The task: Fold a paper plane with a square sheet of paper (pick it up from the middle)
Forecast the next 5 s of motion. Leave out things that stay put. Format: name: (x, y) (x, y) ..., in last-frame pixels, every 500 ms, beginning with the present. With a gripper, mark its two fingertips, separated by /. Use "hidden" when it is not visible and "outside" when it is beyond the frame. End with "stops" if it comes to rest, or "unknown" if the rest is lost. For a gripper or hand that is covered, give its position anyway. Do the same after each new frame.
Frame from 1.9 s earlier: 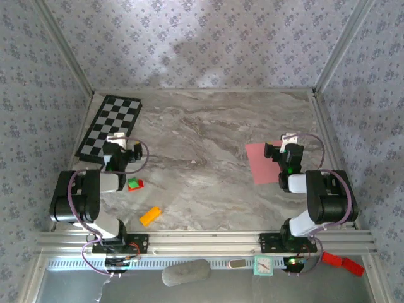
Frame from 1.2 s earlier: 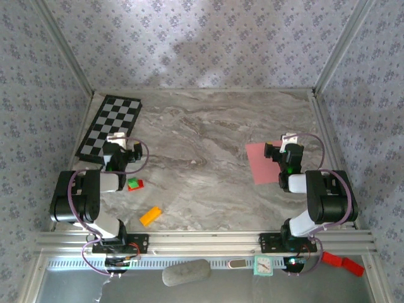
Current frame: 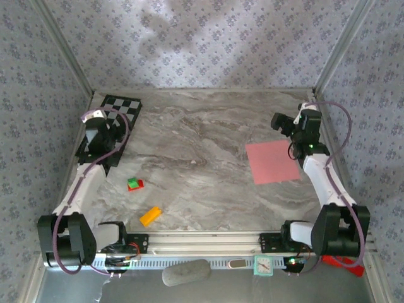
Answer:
pink square paper: (273, 162) (273, 162) (272, 162) (246, 160) (216, 167) (210, 169) (210, 169) (204, 166) (198, 169) stops
robot's left gripper: (103, 129)/(123, 119) (141, 140)/(156, 130) (158, 146)/(174, 137) (159, 147)/(174, 137) (158, 151)/(174, 141) (160, 152)/(176, 142) (161, 154)/(176, 144) (163, 162)/(180, 152) (179, 162)/(199, 160) (188, 164)/(207, 169) (188, 166)/(205, 171)
robot's right gripper: (278, 117)/(300, 125) (266, 146)/(283, 158) (266, 151)/(281, 165) (243, 149)/(259, 163) (214, 146)/(230, 157) (211, 148)/(226, 150) (206, 149)/(221, 149) (209, 147)/(224, 155) (219, 137)/(236, 150) (240, 144)/(257, 157) (240, 144)/(257, 157)

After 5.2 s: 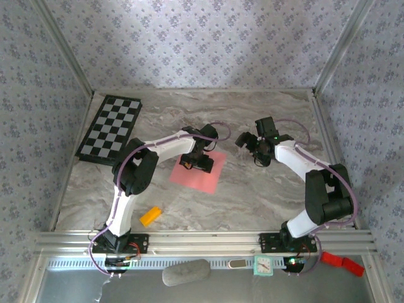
robot's left gripper: (188, 166)/(205, 171) (190, 166)/(203, 170) (194, 161)/(198, 161) (201, 159)/(205, 158) (196, 166)/(198, 165) (192, 168)/(197, 166) (184, 169)/(196, 166) (187, 170)/(196, 167) stops
robot's right gripper: (240, 144)/(257, 157) (240, 144)/(256, 157) (235, 146)/(249, 158) (219, 152)/(229, 160) (207, 161)/(210, 162) (206, 165)/(209, 166) (206, 165)/(209, 166) (204, 161)/(210, 164) (215, 159)/(221, 162) (214, 157)/(220, 161) (211, 158)/(217, 162)

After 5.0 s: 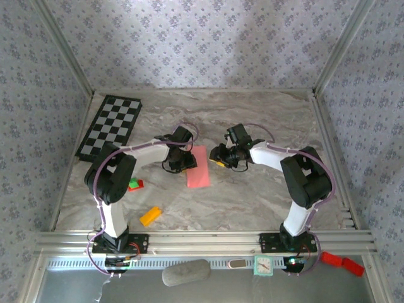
robot's left gripper: (186, 170)/(194, 168) (186, 170)/(194, 168) (186, 170)/(193, 168) (186, 170)/(193, 168) (185, 168)/(193, 165) (192, 157)/(196, 156) (195, 163)/(196, 163) (196, 165)/(197, 165) (193, 165)/(194, 165) (183, 164)/(184, 163) (191, 160)/(192, 159)
robot's right gripper: (211, 159)/(217, 162) (207, 160)/(213, 163) (202, 161)/(206, 163) (202, 164)/(205, 166) (203, 166)/(206, 167) stops

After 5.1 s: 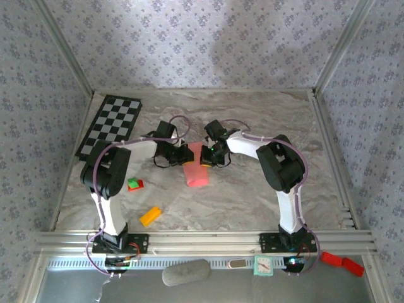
robot's left gripper: (193, 161)/(194, 160) (184, 158)/(184, 157) (184, 149)/(184, 149) (185, 154)/(186, 153) (180, 148)/(181, 148) (185, 148)/(186, 148) (179, 144)/(179, 144) (188, 162)/(189, 161) (186, 171)/(187, 170) (186, 166)/(186, 165) (187, 175)/(187, 175)

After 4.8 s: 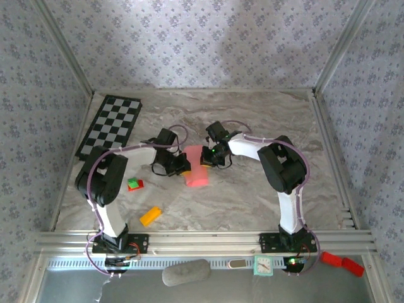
robot's left gripper: (190, 172)/(191, 171) (180, 175)/(181, 175) (190, 178)/(191, 177) (182, 181)/(182, 180) (192, 179)/(193, 179) (190, 184)/(191, 184) (188, 186)/(189, 186) (184, 181)/(185, 180) (188, 169)/(189, 168) (189, 171)/(191, 170) (189, 173)/(190, 171)
robot's right gripper: (205, 168)/(206, 168) (205, 168)/(206, 168) (205, 168)/(205, 168) (205, 168)/(206, 168) (205, 168)/(205, 168) (205, 168)/(205, 168) (205, 168)/(206, 168) (203, 165)/(204, 165) (206, 160)/(213, 163) (209, 173)/(218, 177) (207, 176)/(216, 180)

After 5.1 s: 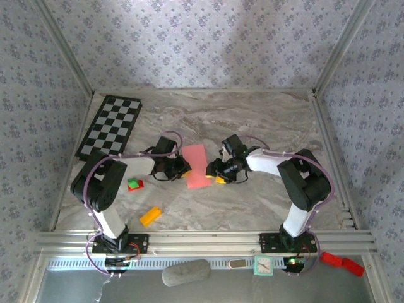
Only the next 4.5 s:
robot's right gripper: (207, 176)/(215, 180) (206, 177)/(214, 181) (204, 178)/(211, 182) (206, 179)/(214, 182) (204, 180)/(211, 183) (206, 177)/(209, 179) (211, 179)/(211, 179) (211, 179)/(211, 179) (200, 173)/(200, 173) (197, 171)/(197, 172)

